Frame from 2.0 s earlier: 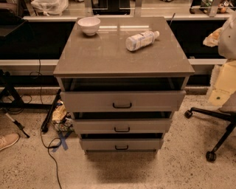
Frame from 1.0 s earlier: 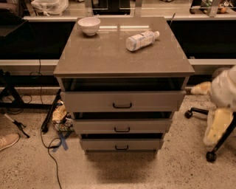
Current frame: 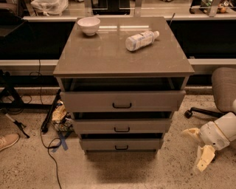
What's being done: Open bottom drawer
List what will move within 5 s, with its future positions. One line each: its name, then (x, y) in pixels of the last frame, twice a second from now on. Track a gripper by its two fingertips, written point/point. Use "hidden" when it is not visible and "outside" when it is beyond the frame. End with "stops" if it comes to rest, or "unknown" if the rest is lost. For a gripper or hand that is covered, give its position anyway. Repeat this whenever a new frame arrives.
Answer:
robot gripper: (182, 133)/(197, 172) (179, 136)/(193, 174) (172, 142)/(184, 177) (165, 146)/(176, 179) (162, 146)/(173, 180) (156, 144)/(169, 179) (149, 141)/(161, 175) (148, 141)/(160, 175) (147, 143)/(157, 174) (145, 143)/(156, 173) (144, 142)/(152, 172)

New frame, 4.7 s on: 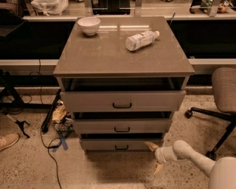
robot gripper: (145, 142)/(155, 173) (143, 141)/(151, 171) (142, 140)/(148, 168) (141, 136)/(145, 164) (141, 136)/(143, 158) (141, 138)/(141, 150) (141, 139)/(141, 148) (141, 139)/(142, 148) (141, 139)/(142, 148) (141, 139)/(142, 150) (142, 139)/(143, 160)

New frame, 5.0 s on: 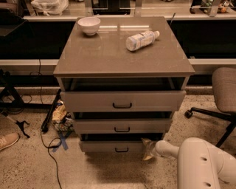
grey drawer with black handle: (121, 143) (121, 143) (121, 143) (121, 143) (121, 144) (121, 145) (121, 147) (121, 148) (121, 149) stops
robot gripper: (142, 139)/(143, 160) (141, 135)/(143, 160) (140, 134)/(142, 158) (139, 136)/(141, 154) (141, 139)/(142, 152) (143, 142)/(144, 152) (145, 145)/(146, 154) (148, 147)/(149, 157) (150, 149)/(150, 160) (150, 150)/(150, 166) (149, 146)/(149, 172)

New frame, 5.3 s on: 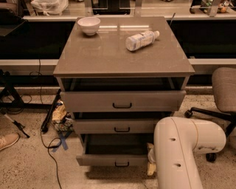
grey drawer with black handle: (121, 150) (121, 150) (121, 150) (121, 151) (121, 152) (121, 156) stops
robot gripper: (147, 144)/(148, 175) (146, 144)/(148, 176) (144, 145)/(148, 176) (144, 151)/(147, 172) (146, 156)/(147, 168) (149, 163)/(149, 175) (149, 164)/(149, 175) (149, 165)/(150, 177) stops

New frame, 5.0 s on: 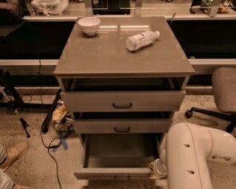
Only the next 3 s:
grey drawer with black handle: (121, 158) (121, 158) (121, 158) (121, 160) (121, 163) (121, 166) (121, 166)
robot gripper: (149, 165)/(150, 178) (150, 164)/(151, 185) (149, 161)/(152, 188) (147, 167)/(148, 188) (146, 175)/(147, 188) (147, 180)/(148, 188) (147, 178)/(149, 188)

